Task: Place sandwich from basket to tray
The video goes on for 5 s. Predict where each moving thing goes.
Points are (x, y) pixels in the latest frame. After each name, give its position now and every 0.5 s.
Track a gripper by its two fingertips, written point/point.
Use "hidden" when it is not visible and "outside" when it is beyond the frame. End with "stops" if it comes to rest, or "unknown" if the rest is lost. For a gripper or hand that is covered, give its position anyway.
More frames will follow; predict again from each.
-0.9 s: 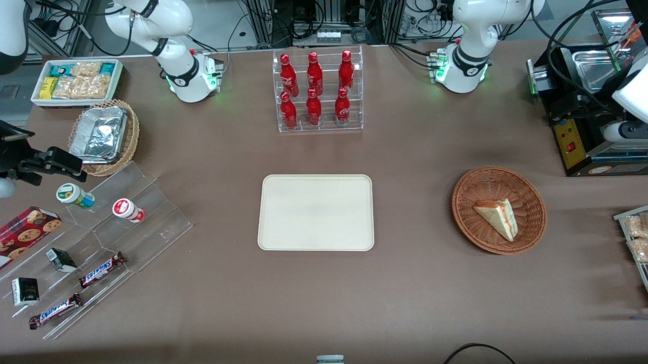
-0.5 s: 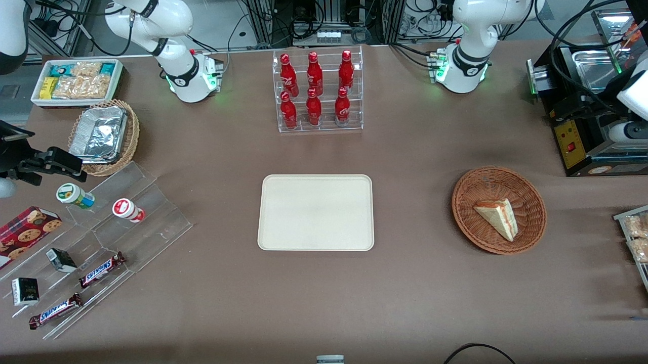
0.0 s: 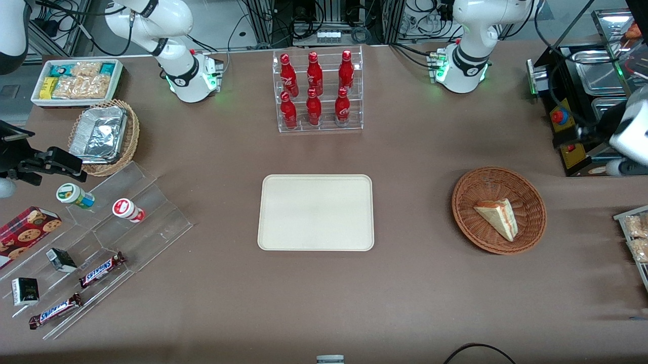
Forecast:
triangular sandwich: (498, 217) (498, 217) (498, 217) (498, 217) (498, 218) (498, 220) (500, 212) (470, 199) (431, 194) (390, 198) (349, 202)
gripper: (556, 145)/(597, 138) (535, 193)/(564, 173) (514, 216)/(533, 194) (500, 224)/(517, 203) (491, 219)/(507, 199) (495, 218)/(504, 206) (501, 207)/(505, 203) (473, 190)/(478, 186) (425, 175)/(429, 174) (380, 180)/(385, 179) (347, 186)/(351, 186)

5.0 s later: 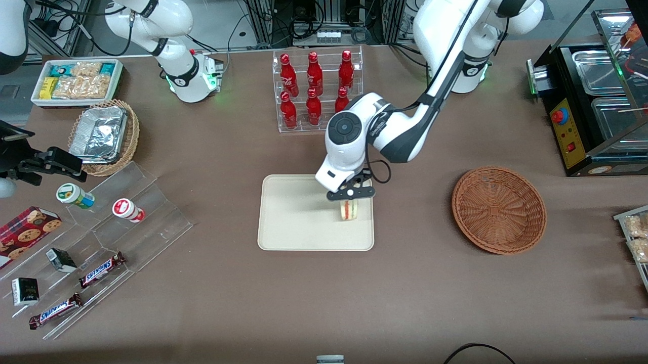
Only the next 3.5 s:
gripper: (347, 186)/(351, 186) (343, 196)/(347, 195) (343, 201)/(347, 200) (331, 203)/(355, 199) (357, 198)/(387, 187) (408, 184)/(441, 168) (474, 158)/(512, 145) (508, 129)/(548, 121)

